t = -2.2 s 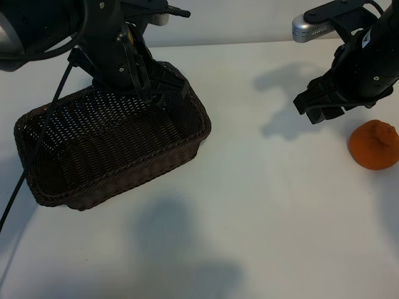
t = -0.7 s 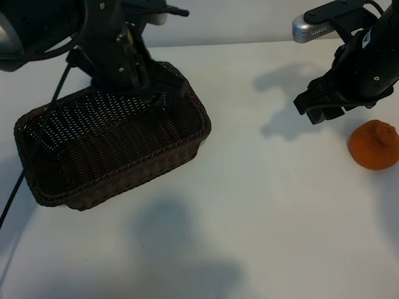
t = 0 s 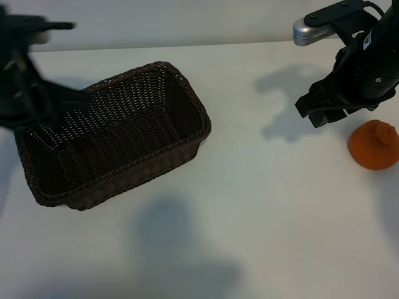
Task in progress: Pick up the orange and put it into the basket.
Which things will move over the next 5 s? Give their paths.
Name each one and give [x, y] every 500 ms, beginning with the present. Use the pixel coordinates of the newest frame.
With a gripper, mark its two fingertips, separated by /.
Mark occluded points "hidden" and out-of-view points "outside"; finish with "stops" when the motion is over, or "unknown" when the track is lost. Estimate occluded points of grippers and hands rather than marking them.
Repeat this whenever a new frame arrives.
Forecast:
dark brown wicker basket: [113, 136] [113, 136] [113, 136] [113, 136] [113, 136] [113, 136] [113, 136] [116, 134] [123, 132] [126, 125] [126, 115]
robot's left gripper: [28, 123]/[64, 124] [8, 177]/[41, 166] [14, 179]/[45, 167] [9, 177]/[41, 165] [10, 173]/[41, 160] [17, 176]/[46, 163] [35, 175]/[62, 162] [44, 181]/[69, 169] [55, 172]/[63, 168] [59, 159]/[66, 156] [53, 145]/[60, 142]

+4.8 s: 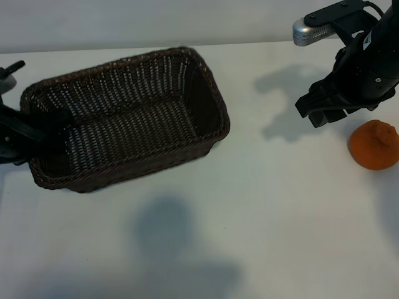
dark brown wicker basket: [125, 120] [128, 111] [152, 103] [178, 96] [198, 93] [208, 94] [214, 101] [214, 106] stops
robot's left gripper: [54, 150]/[61, 147] [55, 143]/[62, 140] [64, 100]/[71, 97] [105, 96]/[112, 95] [133, 92]/[140, 91] [143, 95]/[149, 94] [148, 109]/[154, 108] [149, 111]/[156, 110] [137, 113]/[166, 108] [121, 88]/[151, 83] [87, 67]/[119, 64]

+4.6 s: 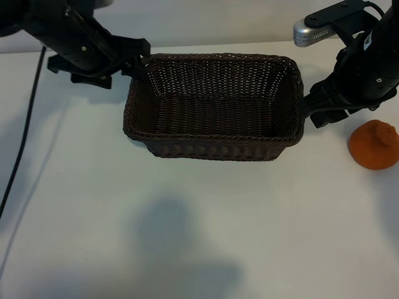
robot's left gripper: [117, 83]/[147, 78] [68, 64]/[100, 60] outside outside outside outside outside outside outside outside outside
robot's right gripper: [319, 121]/[348, 109] [320, 122]/[348, 110] [320, 122]/[348, 110] [320, 122]/[348, 110] [320, 122]/[348, 110] [319, 121]/[348, 109] [319, 121]/[348, 109] [319, 121]/[348, 109] [322, 111]/[351, 99] [374, 85]/outside [395, 104]/outside

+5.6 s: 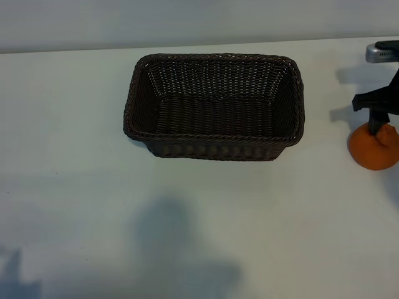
orange: [375, 146] [377, 145] [388, 122] [397, 100] [344, 100] [291, 100] [238, 100] [237, 113] [237, 116] stops
robot's right gripper: [378, 130]/outside [381, 143]/[393, 143] [390, 138]/[393, 138] outside [382, 73]/[385, 73] [280, 75]/[282, 75] [237, 87]/[239, 87] [236, 108]/[238, 107] [227, 112]/[244, 105] [219, 77]/[251, 65] [287, 36]/[319, 28]

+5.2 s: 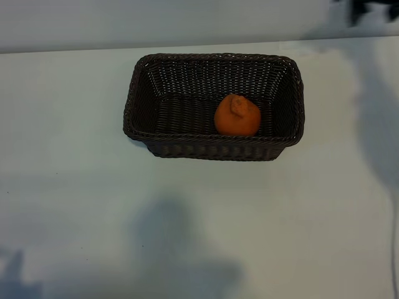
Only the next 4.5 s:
robot's right gripper: [354, 20]/[386, 16] outside outside outside outside outside outside outside outside outside

